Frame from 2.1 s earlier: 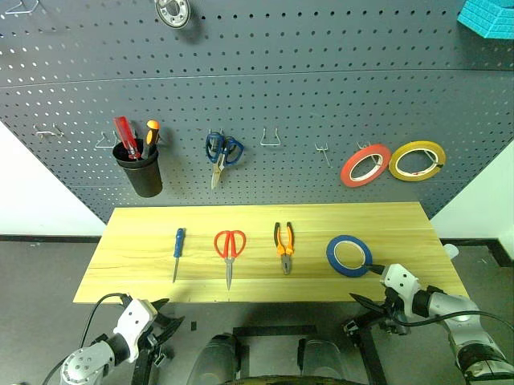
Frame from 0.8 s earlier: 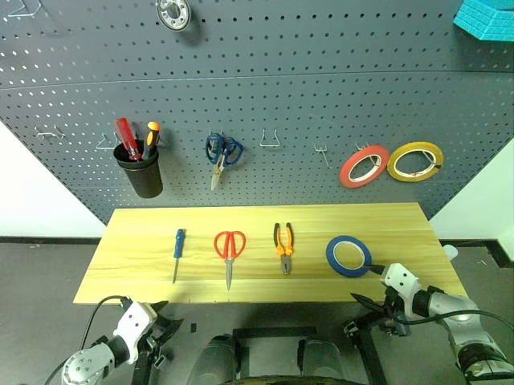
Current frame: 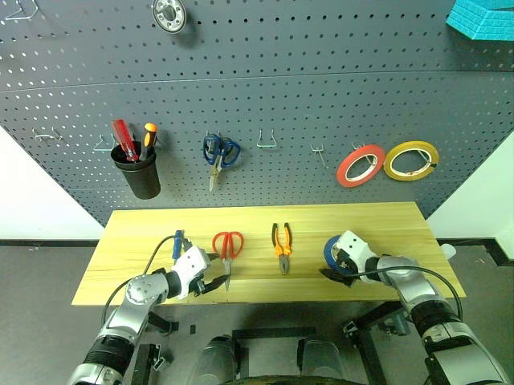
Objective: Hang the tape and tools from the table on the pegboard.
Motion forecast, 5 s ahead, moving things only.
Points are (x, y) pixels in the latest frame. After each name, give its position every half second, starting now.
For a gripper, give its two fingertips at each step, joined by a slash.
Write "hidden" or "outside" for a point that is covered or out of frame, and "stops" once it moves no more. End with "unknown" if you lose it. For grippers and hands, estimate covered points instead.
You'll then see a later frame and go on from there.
blue tape roll: (347, 256) (347, 256) (346, 255) (342, 245) (333, 216) (315, 156) (320, 176) (319, 189) (320, 176) stops
left gripper: (219, 255)/(230, 275) (232, 265)/(239, 288) (232, 263)/(239, 287) (229, 256)/(237, 280) (223, 230)/(234, 254) (219, 218)/(233, 240) (220, 221)/(232, 243) (221, 213)/(233, 236) (214, 205)/(229, 228) (208, 204)/(224, 223) (203, 214)/(217, 232)
right gripper: (331, 248)/(319, 269) (329, 251)/(319, 271) (331, 255)/(325, 267) (331, 252)/(327, 256) (336, 227)/(332, 229) (319, 169)/(314, 171) (324, 188)/(320, 191) (324, 201)/(320, 202) (324, 188)/(320, 190) (323, 182)/(322, 193) (310, 192)/(308, 213)

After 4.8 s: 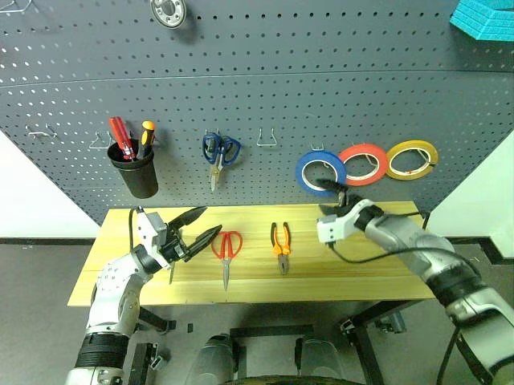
blue tape roll: (320, 173) (316, 170) (312, 167) (306, 165) (301, 164) (302, 162) (300, 161) (299, 161) (300, 160) (307, 157) (310, 153)
orange and black pliers: (281, 248) (278, 246) (275, 245) (272, 243) (270, 241) (243, 216) (230, 122) (229, 80) (228, 71) (230, 67) (239, 72)
red-handled scissors: (226, 254) (223, 253) (220, 252) (215, 252) (212, 252) (212, 251) (211, 250) (210, 250) (210, 250) (214, 246) (214, 243)
blue screwdriver: (174, 253) (171, 253) (167, 252) (162, 253) (158, 254) (158, 253) (157, 253) (157, 253) (157, 253) (159, 250) (159, 247)
left gripper: (207, 207)/(222, 225) (196, 224)/(210, 241) (185, 241)/(198, 257) (186, 240)/(198, 257) (186, 240)/(199, 257) (168, 207)/(188, 221) (165, 178)/(188, 190) (175, 183)/(197, 195) (176, 193)/(197, 205) (176, 199)/(199, 212) (177, 206)/(199, 218)
right gripper: (316, 180)/(319, 205) (300, 210)/(291, 224) (285, 240)/(263, 243) (279, 244)/(264, 246) (275, 247)/(265, 248) (253, 215)/(244, 227) (246, 128)/(229, 149) (242, 90)/(221, 105) (240, 82)/(217, 94) (245, 81)/(221, 94) (253, 83)/(230, 96)

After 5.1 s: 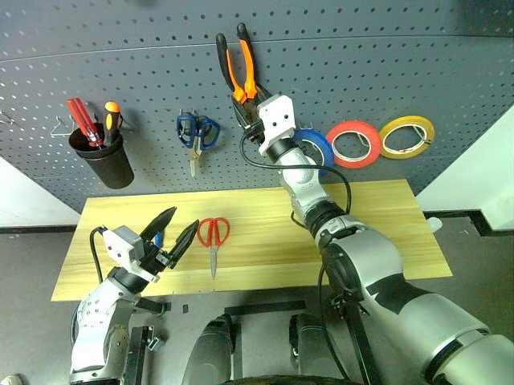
orange and black pliers: (241, 73) (240, 98) (253, 102) (255, 103) (259, 104) (259, 104) (261, 105) (262, 105) (260, 105) (259, 106) (261, 109)
red-handled scissors: (214, 242) (215, 241) (215, 241) (217, 241) (218, 241) (218, 241) (218, 241) (214, 236) (211, 232) (196, 206) (170, 163)
blue screwdriver: (158, 246) (161, 243) (161, 241) (163, 241) (164, 240) (164, 240) (166, 239) stops
left gripper: (177, 207)/(199, 220) (173, 205)/(196, 217) (168, 192)/(192, 205) (169, 194)/(194, 202) (185, 230)/(217, 230) (202, 242)/(232, 242) (205, 246)/(225, 246) (212, 248)/(220, 248) (209, 243)/(216, 243) (195, 220)/(200, 220) (176, 180)/(182, 182)
right gripper: (255, 83)/(232, 96) (250, 87)/(227, 106) (271, 66)/(234, 99) (298, 121)/(271, 163) (292, 212)/(288, 252) (297, 227)/(293, 265) (300, 230)/(296, 267) (301, 231)/(297, 268) (301, 226)/(295, 262) (303, 207)/(297, 244) (291, 161)/(282, 203)

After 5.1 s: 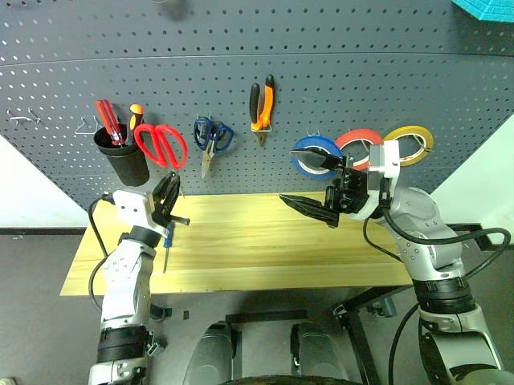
blue tape roll: (316, 157) (314, 158) (314, 159) (312, 159) (311, 159) (311, 159) (311, 159) (313, 159) (311, 159) (309, 160) (305, 161)
orange and black pliers: (261, 110) (259, 111) (259, 112) (257, 113) (256, 113) (256, 113) (256, 113) (259, 113) (257, 113) (254, 114) (250, 116)
red-handled scissors: (165, 154) (183, 149) (206, 149) (206, 149) (196, 148) (197, 149) (199, 151) (198, 150) (199, 152) (196, 153) (193, 154)
blue screwdriver: (168, 242) (167, 243) (168, 244) (166, 245) (165, 245) (161, 239) (154, 230) (101, 148) (41, 56) (83, 110) (101, 153)
left gripper: (172, 172)/(178, 174) (170, 170)/(184, 171) (168, 175)/(192, 176) (157, 204)/(181, 204) (151, 234)/(171, 235) (152, 235)/(164, 236) (150, 226)/(158, 228) (96, 145)/(106, 148) (31, 51)/(46, 51) (66, 83)/(83, 85) (82, 130)/(106, 133)
right gripper: (289, 152)/(279, 195) (286, 158)/(276, 202) (285, 166)/(274, 209) (289, 197)/(281, 238) (299, 225)/(292, 262) (297, 209)/(290, 248) (289, 174)/(284, 217) (284, 156)/(280, 201) (283, 159)/(279, 202) (288, 165)/(282, 204) (304, 187)/(296, 224)

